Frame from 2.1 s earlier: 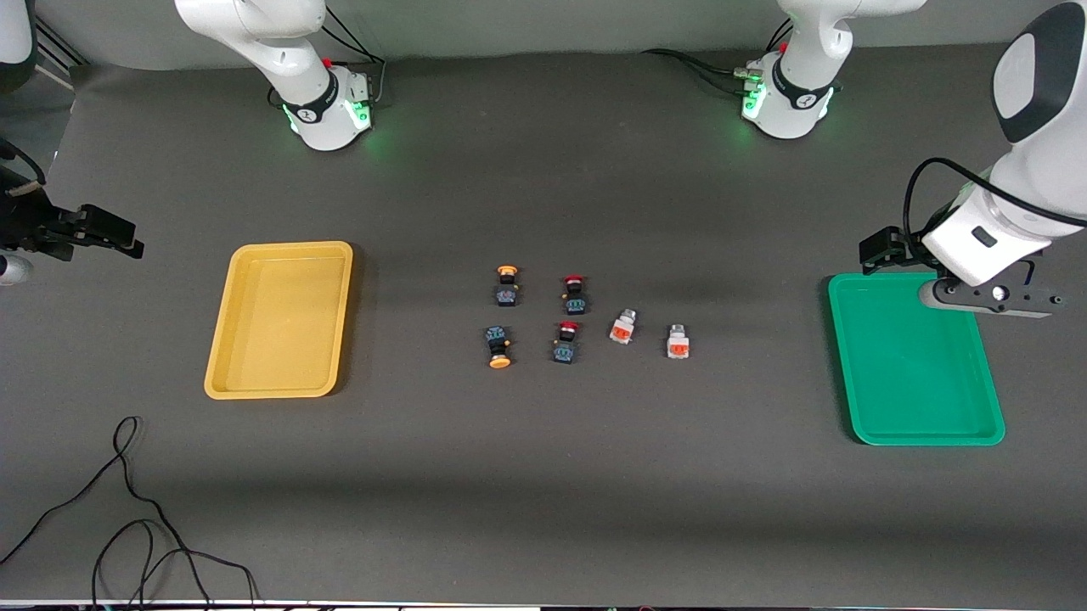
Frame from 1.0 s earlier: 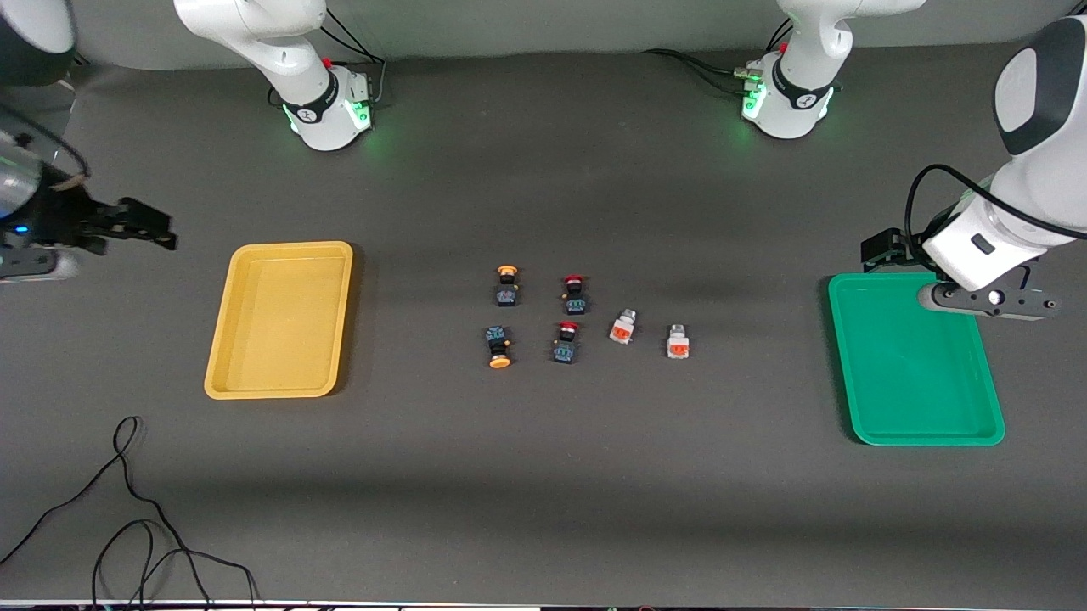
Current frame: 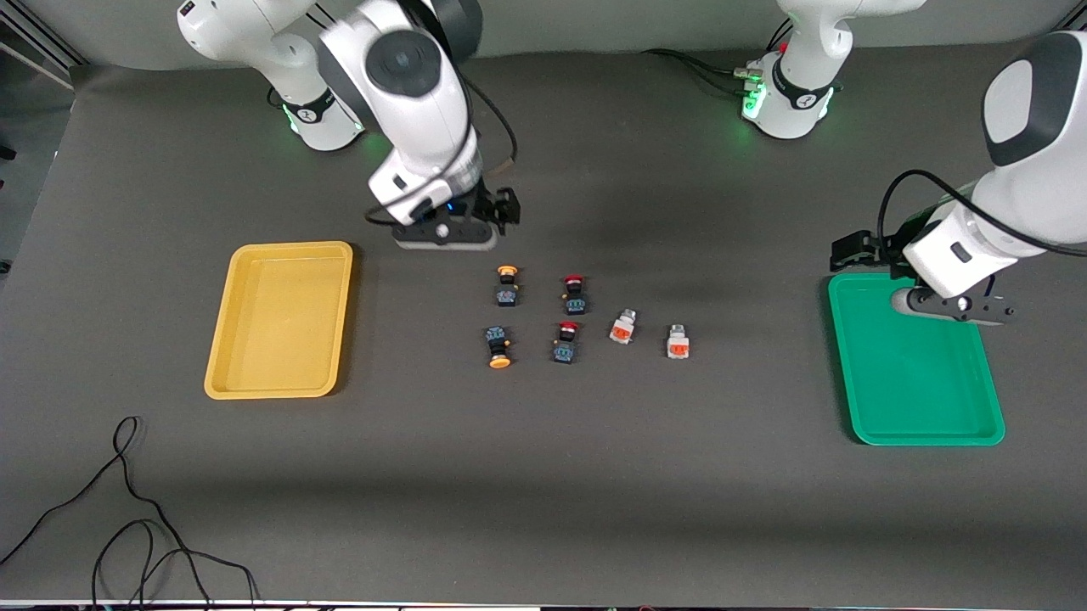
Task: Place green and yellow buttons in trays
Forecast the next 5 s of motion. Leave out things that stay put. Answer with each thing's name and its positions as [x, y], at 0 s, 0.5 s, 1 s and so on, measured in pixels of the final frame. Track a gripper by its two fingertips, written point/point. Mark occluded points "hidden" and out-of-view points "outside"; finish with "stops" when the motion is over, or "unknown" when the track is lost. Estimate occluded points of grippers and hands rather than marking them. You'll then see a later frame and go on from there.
black button with yellow cap: [506, 285] [506, 285] hidden hidden hidden hidden [216, 294] [239, 314] [250, 320] stops
white and orange button: [678, 343] [678, 343] [678, 343] hidden hidden hidden hidden [888, 302] [977, 315] [979, 337] [959, 360]
robot's left gripper: [835, 266]/[891, 273] [761, 293]/[814, 294] [691, 355]/[736, 351] [662, 362]/[704, 358] [657, 351]/[696, 351] [674, 347]/[694, 347] [731, 323]/[754, 320] [852, 321]/[879, 319] [971, 327]/[999, 330] [978, 359]/[1003, 363] [943, 372]/[965, 375]
robot's right gripper: [443, 229]/[500, 230] [470, 286]/[516, 288] [479, 298]/[521, 299] [493, 298]/[513, 298] [473, 282]/[494, 283] [322, 292]/[346, 289] [174, 312]/[196, 307] [234, 329]/[252, 325] [227, 340]/[265, 328] [198, 345]/[250, 331] [359, 343]/[412, 338]

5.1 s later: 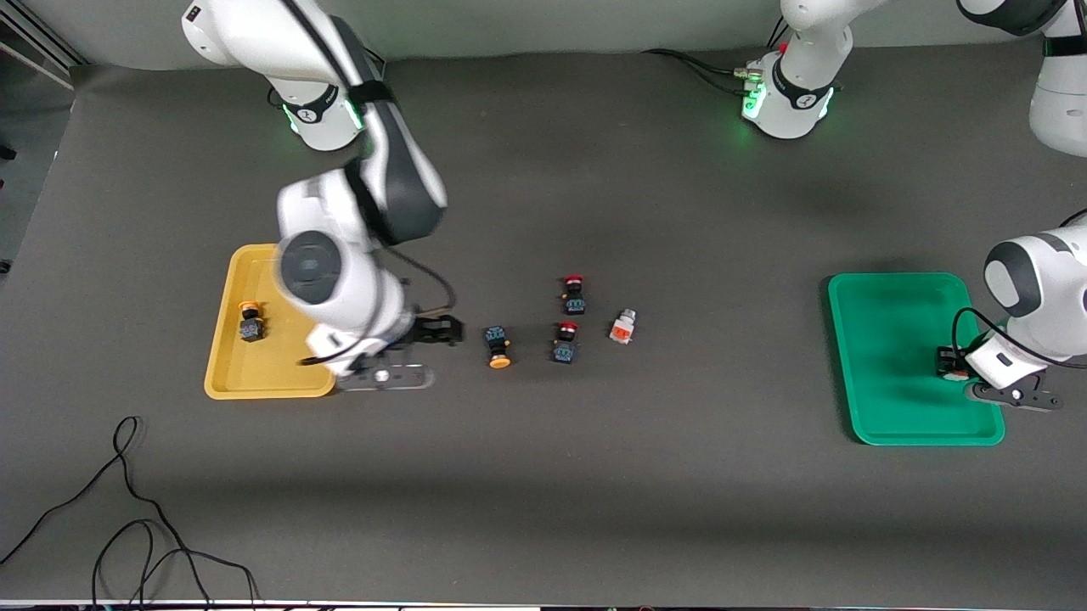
black button with yellow cap: [498, 346] [498, 346] hidden hidden hidden hidden [294, 313] [271, 314] [304, 317] stops
robot's left gripper: [942, 372]/[964, 375] [936, 371]/[981, 377] [968, 328]/[1022, 337] [892, 301]/[947, 304] [761, 313]/[813, 313] [651, 321]/[699, 318] [603, 327]/[648, 330] [599, 330]/[637, 348] [604, 326]/[637, 342] [609, 330]/[627, 338] [662, 309]/[685, 316]
robot's right gripper: [393, 342]/[446, 340] [456, 360]/[505, 355] [476, 367]/[519, 361] [484, 363]/[510, 360] [484, 354]/[504, 352] [422, 328]/[445, 326] [249, 326]/[272, 322] [274, 323]/[293, 321] [283, 326]/[311, 324] [258, 335]/[303, 326] [209, 322]/[261, 309]

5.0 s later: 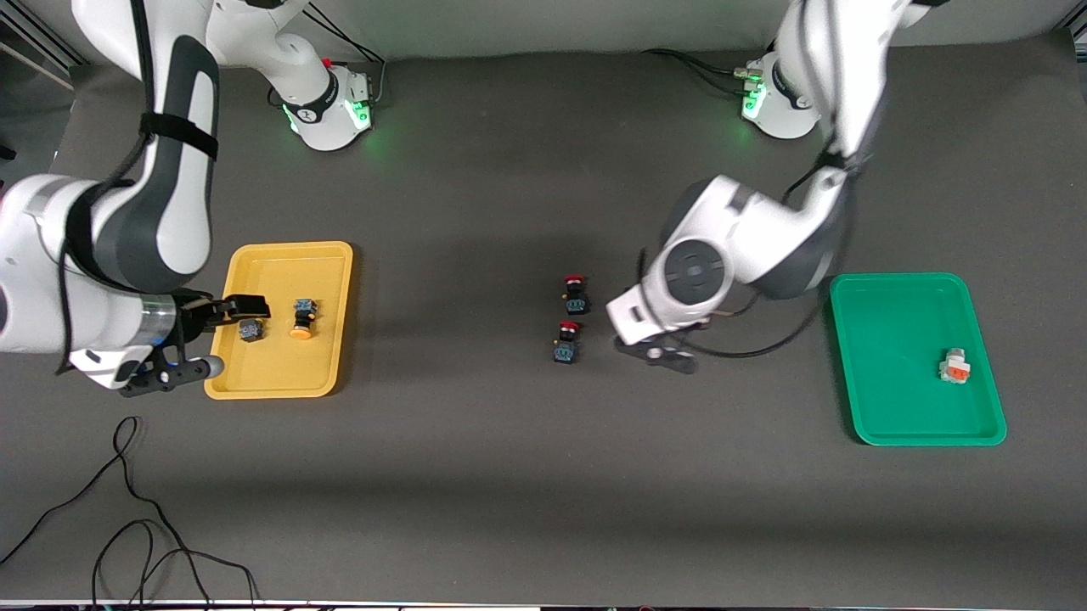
white and orange button: hidden hidden [941, 333] [923, 346] [890, 354] [880, 357] stops
robot's left gripper: [653, 312]/[675, 319] [787, 312]/[815, 314] [912, 344]/[940, 344] [916, 362]/[941, 362] [876, 366]/[898, 366] [869, 364]/[889, 365] [875, 358]/[925, 359] [925, 289]/[990, 290] [941, 253]/[1013, 256] [928, 251]/[998, 256] [904, 249]/[975, 257]
robot's right gripper: [212, 324]/[264, 310] [171, 293]/[231, 279] [156, 284]/[220, 270] [111, 266]/[178, 255] [77, 246]/[143, 237] [82, 247]/[147, 240] [76, 245]/[142, 238] stops

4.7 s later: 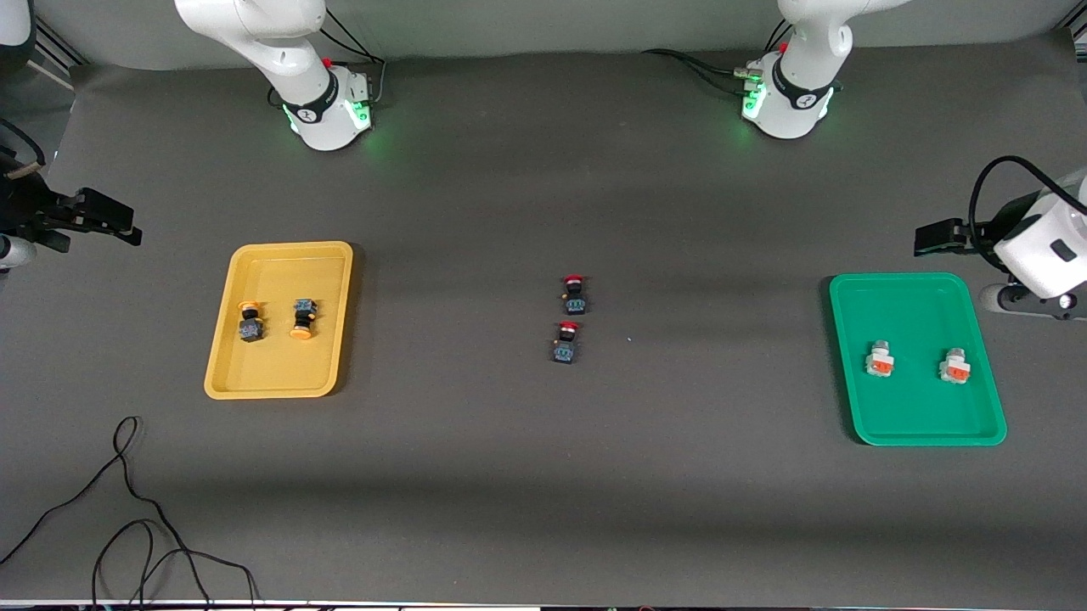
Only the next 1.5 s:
robot's left gripper: [919, 250]/[989, 255] [900, 251]/[972, 259] [888, 262]/[960, 271] [883, 263]/[953, 271]

